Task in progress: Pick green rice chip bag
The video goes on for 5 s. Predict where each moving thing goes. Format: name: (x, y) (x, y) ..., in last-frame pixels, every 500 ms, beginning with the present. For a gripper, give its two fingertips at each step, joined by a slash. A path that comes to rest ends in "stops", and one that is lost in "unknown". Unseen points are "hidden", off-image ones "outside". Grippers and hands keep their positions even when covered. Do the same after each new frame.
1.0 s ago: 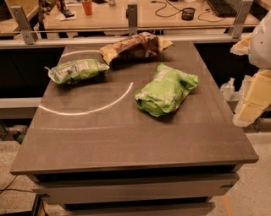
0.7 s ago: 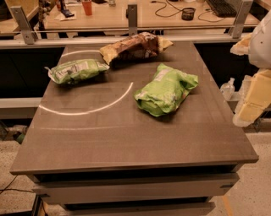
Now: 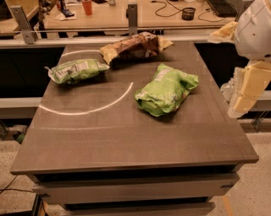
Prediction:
green rice chip bag: (166, 90) (166, 90) (166, 90) (166, 90) (166, 90) (165, 90) (163, 90) (162, 90) (162, 90) (165, 86) (167, 84)
robot gripper: (208, 40)/(232, 116) (180, 33)/(222, 102) (151, 30)/(200, 88) (143, 39)/(195, 83) (141, 53)/(191, 85) (147, 67)/(184, 89) (152, 78)/(176, 89) (154, 78)/(174, 89) (155, 78)/(173, 89) (161, 74)/(176, 86) (163, 73)/(177, 85)

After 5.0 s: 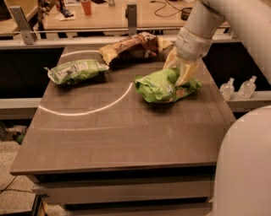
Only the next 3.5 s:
green rice chip bag: (167, 84) (167, 84) (167, 84) (166, 84) (164, 86) (151, 91) (143, 89) (139, 86)
robot gripper: (163, 73)/(177, 85) (164, 73)/(177, 85) (164, 73)/(177, 85) (163, 73)/(176, 85) (160, 73)/(174, 85) (146, 75)/(163, 86) (138, 72)/(158, 84) (135, 68)/(155, 81)

